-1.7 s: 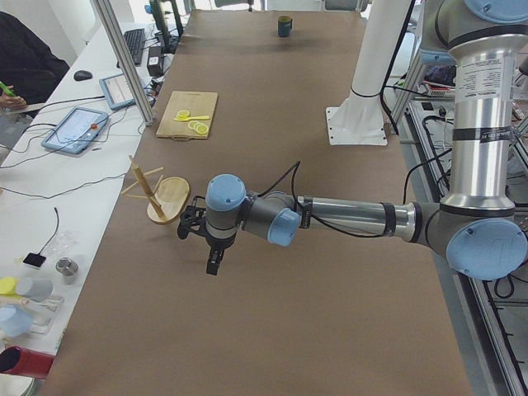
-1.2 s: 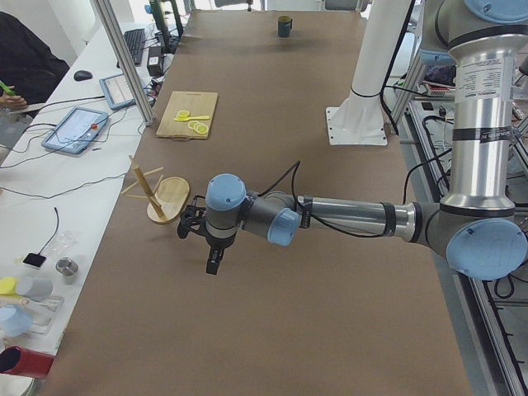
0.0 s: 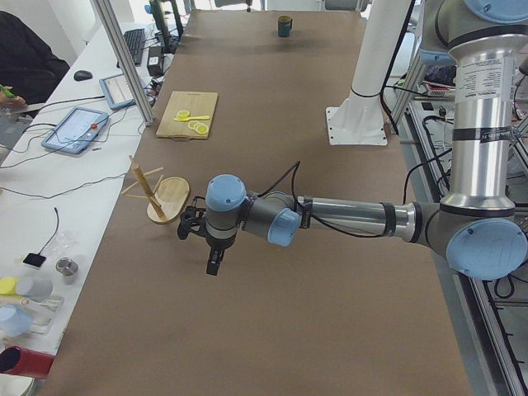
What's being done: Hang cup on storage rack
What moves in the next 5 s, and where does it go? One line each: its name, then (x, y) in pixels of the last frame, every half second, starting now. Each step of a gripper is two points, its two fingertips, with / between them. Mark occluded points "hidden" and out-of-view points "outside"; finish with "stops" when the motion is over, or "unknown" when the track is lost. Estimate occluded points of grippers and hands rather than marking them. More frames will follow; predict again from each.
robot's right gripper: (249, 13)/(251, 8) (250, 14)/(252, 8) (257, 15)/(257, 9) (270, 14)/(267, 8) (277, 15)/(272, 9) (278, 17)/(274, 11) (280, 20)/(275, 14) (281, 22)/(277, 16) (283, 22)/(278, 17) stops

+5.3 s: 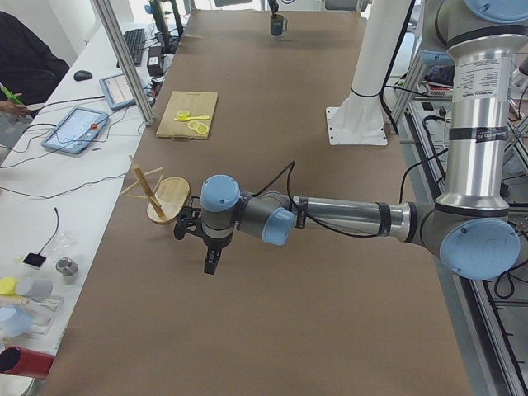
dark teal mug: (277, 25) (267, 24) (256, 42) (245, 61) (236, 79) (235, 98) (235, 109) (237, 113) (238, 114) (238, 114) hidden
robot's left gripper: (212, 269)/(220, 242) (210, 267)/(219, 240) (209, 265)/(217, 238) (209, 266)/(217, 239) (209, 268)/(218, 241) (210, 272)/(218, 245) (210, 273)/(218, 246) (208, 272)/(217, 245) (206, 267)/(215, 241) (207, 231)/(218, 206) (227, 172)/(238, 151)
robot's right gripper: (275, 19)/(274, 19) (259, 11)/(260, 11) (246, 20)/(246, 20) (242, 50)/(242, 50) (239, 79)/(240, 78) (237, 94)/(237, 93) (240, 103)/(240, 102) (241, 105)/(241, 105) (239, 107)/(242, 104) (232, 93)/(242, 86) (230, 75)/(240, 69)

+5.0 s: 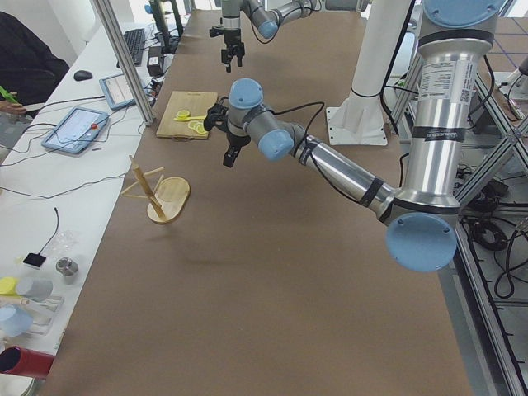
dark teal mug: hidden (238, 114) (238, 114) (238, 114) (238, 114) (238, 114) (238, 114) (237, 113) (236, 111) (227, 109) (206, 105)
robot's left gripper: (229, 168)/(240, 148) (246, 139)/(257, 124) (256, 132)/(265, 120) (249, 131)/(259, 120) (241, 128)/(252, 119) (239, 129)/(249, 120) (240, 127)/(246, 122) (241, 126)/(246, 121) (242, 124)/(246, 121) (235, 115)/(237, 113) (214, 110)/(216, 107)
robot's right gripper: (230, 74)/(240, 69) (230, 70)/(239, 65) (230, 61)/(238, 56) stops

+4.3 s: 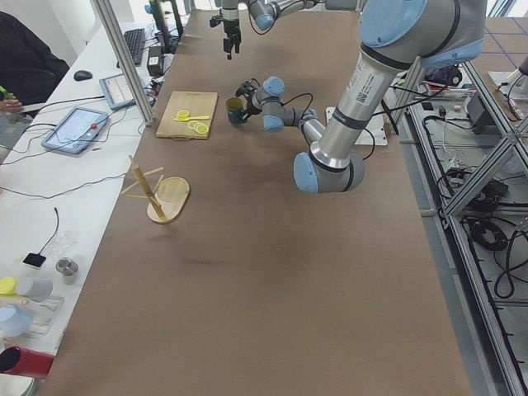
dark teal mug: (235, 111) (213, 106) (192, 102) (167, 102) (141, 103) (138, 112) (137, 121) (140, 126) (144, 132) (145, 135) (141, 136)
robot's left gripper: (240, 119)/(243, 116) (221, 111)/(223, 108) (201, 109)/(202, 104) (177, 102)/(176, 97) (155, 100)/(152, 95) (149, 109)/(146, 105) (151, 114)/(148, 111) (159, 122)/(155, 119) (159, 128)/(156, 126) (157, 127)/(153, 124) (153, 127)/(149, 124)

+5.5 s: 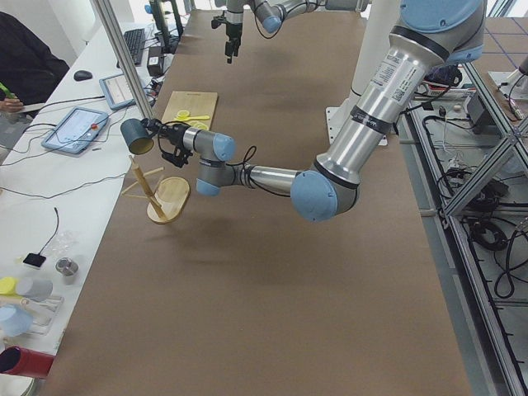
dark teal mug: (137, 136) (130, 137) (125, 138) (125, 140) (127, 142) (131, 144) (136, 147) (139, 151) (143, 155) (146, 159) (143, 161)
robot's left gripper: (148, 127)/(145, 124) (142, 124)/(139, 121) (135, 131)/(131, 128) (136, 133)/(132, 130) (140, 132)/(136, 129) (143, 136)/(139, 133) (147, 137)/(143, 135) (152, 143)/(149, 140) (156, 148)/(152, 146) (158, 150)/(152, 147) (167, 153)/(149, 145)

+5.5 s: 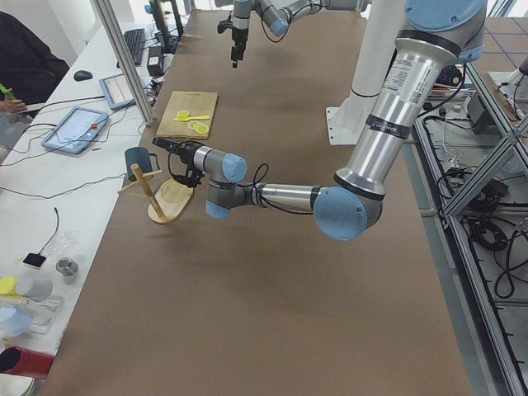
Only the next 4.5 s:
robot's left gripper: (174, 148)/(156, 140) (177, 134)/(157, 123) (149, 132)/(131, 106) (138, 183)/(133, 149) (154, 248)/(157, 217) (164, 279)/(174, 251) (188, 282)/(195, 254) (202, 284)/(210, 256) (209, 279)/(216, 251) (220, 288)/(226, 260)
robot's right gripper: (235, 68)/(241, 62) (239, 66)/(244, 59) (240, 59)/(246, 51) (243, 48)/(247, 40) (251, 34)/(253, 25) (260, 20)/(262, 12) (268, 17)/(270, 10) (263, 14)/(265, 7) (258, 9)/(261, 2) (260, 9)/(263, 2)

